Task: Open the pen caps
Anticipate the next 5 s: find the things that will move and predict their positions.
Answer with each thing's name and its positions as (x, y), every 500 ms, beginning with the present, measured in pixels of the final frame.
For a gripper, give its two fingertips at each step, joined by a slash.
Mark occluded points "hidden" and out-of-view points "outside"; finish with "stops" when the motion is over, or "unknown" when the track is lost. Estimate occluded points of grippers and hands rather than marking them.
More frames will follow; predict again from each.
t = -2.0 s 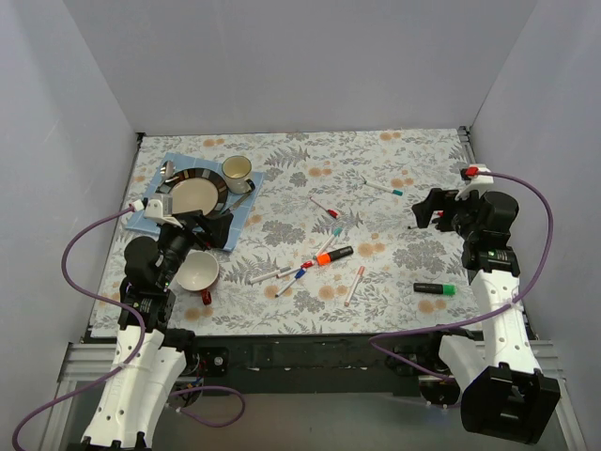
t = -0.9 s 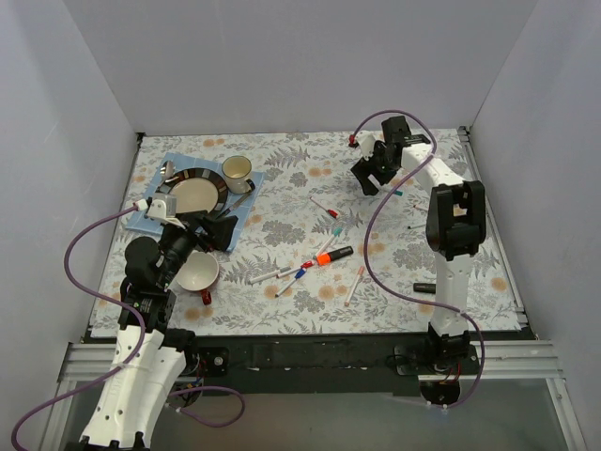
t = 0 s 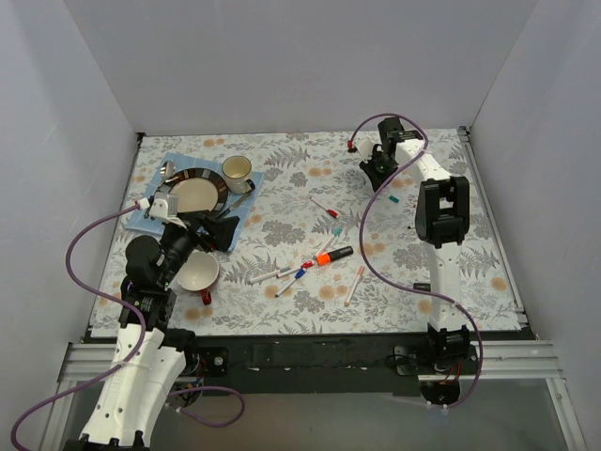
white pen with teal tip: (380, 190) (369, 204) (365, 206) (360, 205) (361, 204) (365, 205) (367, 211) (367, 215) (370, 208) (372, 193) (377, 181)
teal pen cap: (393, 198) (379, 214) (372, 221) hidden hidden hidden hidden hidden hidden (366, 210) (369, 199)
robot's left gripper: (209, 210)/(237, 215) (249, 222)/(264, 227) (317, 243)/(332, 243) (351, 229)/(367, 230) (364, 227)/(372, 228) (370, 228)/(372, 228) (371, 233)/(373, 234) (372, 238)/(374, 239) (374, 233)/(376, 233) (371, 219)/(373, 220) (368, 217)/(369, 218)
robot's right gripper: (375, 190)/(375, 190) (362, 200)/(362, 200) (359, 195)/(360, 195) (357, 201)/(357, 201) (361, 205)/(361, 205) (365, 202)/(365, 202) (359, 208)/(364, 206) (355, 212)/(356, 212) (361, 202)/(362, 202) (365, 186)/(365, 186) (365, 177)/(365, 177)

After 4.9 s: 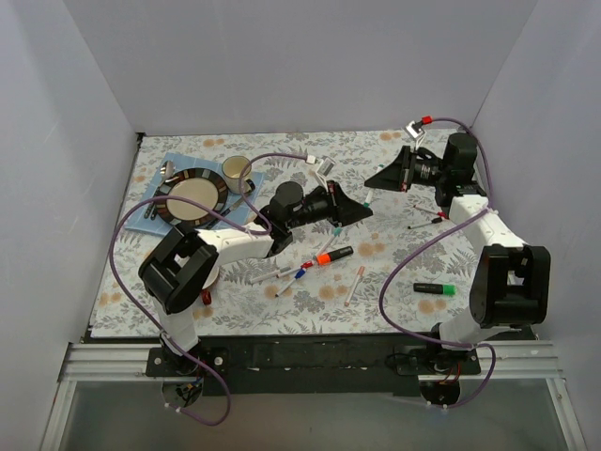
white pen with teal tip: (373, 187) (389, 165) (385, 178) (365, 210) (361, 215) (370, 181) (394, 151) (405, 166) (406, 177) stops
teal pen cap: (366, 205) (378, 182) (373, 196) (357, 229) hidden hidden hidden hidden hidden hidden hidden
robot's left gripper: (370, 216)/(372, 217) (353, 288)/(353, 288) (351, 256)/(361, 265) (358, 243)/(368, 255) (366, 242)/(367, 244) (364, 226)/(365, 227) (345, 275)/(346, 276) (308, 209)/(310, 209) (304, 190)/(307, 189) (298, 189)/(301, 188) (289, 178)/(295, 177)
robot's right gripper: (366, 180)/(366, 180) (399, 135)/(400, 135) (381, 169)/(381, 169) (355, 203)/(355, 202) (350, 213)/(350, 212) (353, 193)/(353, 193) (392, 136)/(394, 136) (399, 164)/(401, 164) (404, 171)/(411, 173) (405, 175)/(417, 178) (396, 187)/(408, 188)

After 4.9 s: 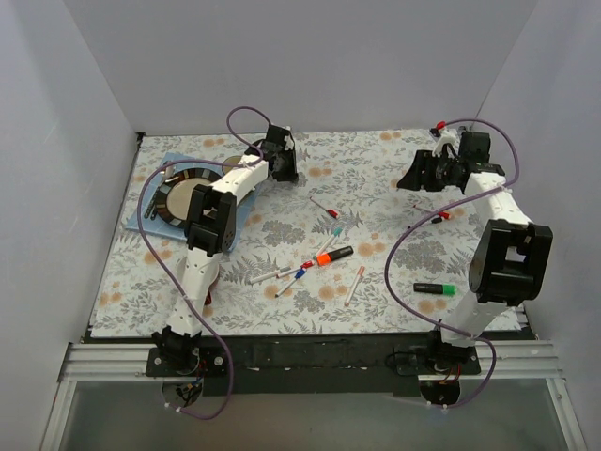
robot's left gripper: (292, 179)/(296, 179) (282, 176)/(292, 175) (262, 149)/(292, 148) (252, 206)/(279, 213) stops
robot's right gripper: (397, 185)/(410, 185) (394, 198)/(407, 196) (392, 222)/(405, 207) (384, 230)/(395, 212) (388, 230)/(400, 212) (389, 233)/(402, 216) (394, 236)/(408, 220) (403, 242)/(418, 229) (419, 204)/(430, 193) (421, 213)/(428, 205) (425, 214)/(427, 212)

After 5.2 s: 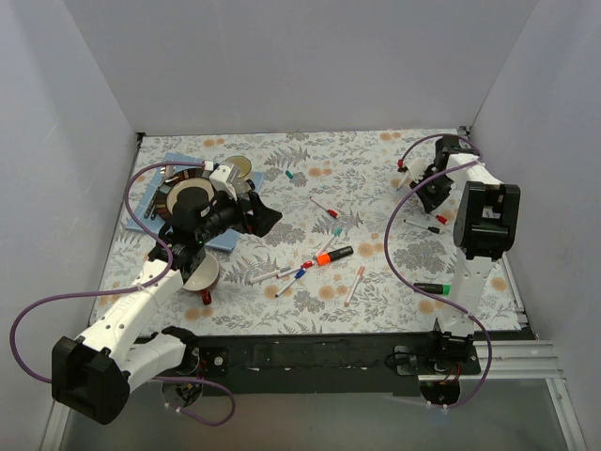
white pen with red tip: (430, 211) (425, 195) (385, 212) (381, 214) (382, 213) (384, 215) (380, 217) (381, 210) (383, 205) (386, 204) (393, 202)
red pen cap: (441, 219) (433, 206) (386, 226) (378, 229) hidden hidden hidden (374, 219) (375, 218) (377, 216) (382, 213)
robot's left gripper: (255, 204)/(281, 213) (266, 206)/(288, 216) (325, 231)/(339, 238) (360, 228)/(374, 230) (382, 227)/(390, 227) (387, 229)/(390, 230) (389, 237)/(391, 237) (384, 232)/(386, 232) (380, 229)/(382, 230) (378, 236)/(381, 239) (364, 267)/(375, 274)
robot's right gripper: (427, 211)/(427, 210) (422, 197)/(422, 196) (384, 205)/(384, 205) (380, 209)/(380, 209) (381, 208)/(381, 208) (382, 208)/(382, 208) (373, 216)/(373, 216) (376, 209)/(376, 209) (378, 204)/(378, 204) (384, 198)/(384, 198) (400, 186)/(400, 186)

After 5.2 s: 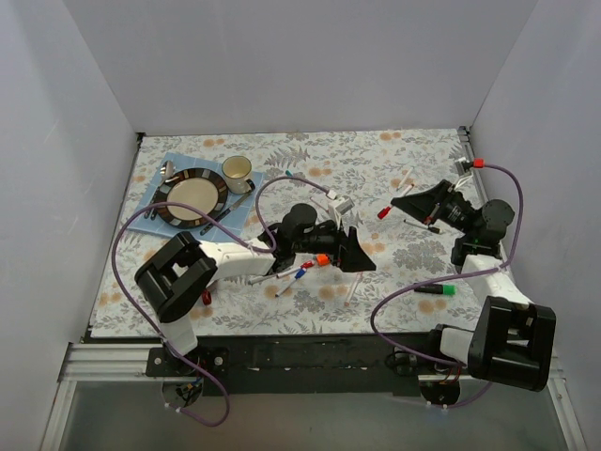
white pen with red tip: (395, 201) (384, 214) (383, 216) (381, 216) (384, 209) (393, 194) (408, 176) (420, 166) (418, 181) (412, 181) (410, 182)
red pen cap: (383, 212) (374, 225) (373, 228) (373, 229) (375, 222) (369, 218) (343, 229) (319, 230) (302, 205) (298, 208) hidden
robot's left gripper: (364, 256)/(376, 266) (375, 230)/(384, 241) (378, 234)/(379, 236) (378, 235)/(380, 236) (378, 236)/(380, 237) (380, 223)/(381, 224) (339, 302)/(341, 303) (315, 222)/(317, 222) (303, 210)/(306, 210) (298, 214)/(301, 214) (295, 204)/(298, 204)
robot's right gripper: (392, 199)/(392, 199) (377, 214)/(377, 214) (376, 217)/(376, 217) (374, 216)/(375, 214) (373, 213)/(373, 213) (383, 198)/(383, 198) (420, 146)/(420, 146) (407, 165)/(407, 165) (410, 186)/(410, 186) (408, 184)/(412, 186) (403, 190)/(408, 193)

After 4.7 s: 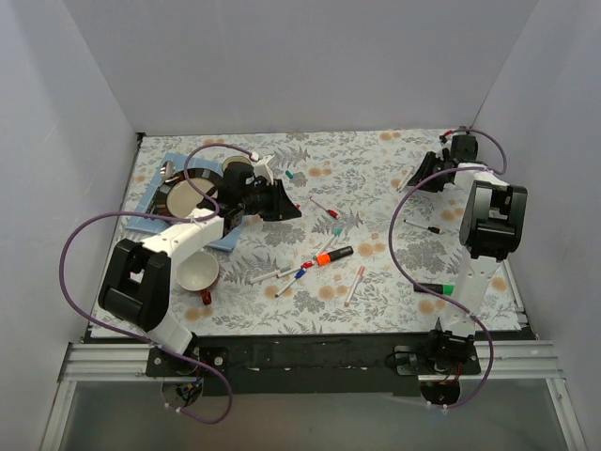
red pen cap: (297, 207) hidden hidden (285, 180) stops
white pen with red cap: (324, 208) (324, 208) (324, 208) (324, 208) (324, 208) (324, 208) (324, 208) (325, 204) (352, 192) (364, 213) (367, 210)
robot's left gripper: (297, 213)/(300, 213) (292, 196)/(296, 196) (283, 180)/(287, 180) (276, 180)/(290, 179) (268, 160)/(297, 159) (231, 207)/(261, 213) (224, 202)/(255, 210) (228, 204)/(259, 213) (282, 227)/(298, 232) (340, 233)/(354, 235) (362, 222)/(375, 223)
robot's right gripper: (409, 184)/(415, 186) (397, 191)/(402, 194) (389, 200)/(393, 202) (390, 204)/(394, 205) (353, 216)/(360, 207) (319, 207)/(327, 191) (320, 212)/(328, 199) (322, 204)/(322, 204) (343, 192)/(343, 192) (362, 211)/(362, 211) (368, 203)/(368, 203)

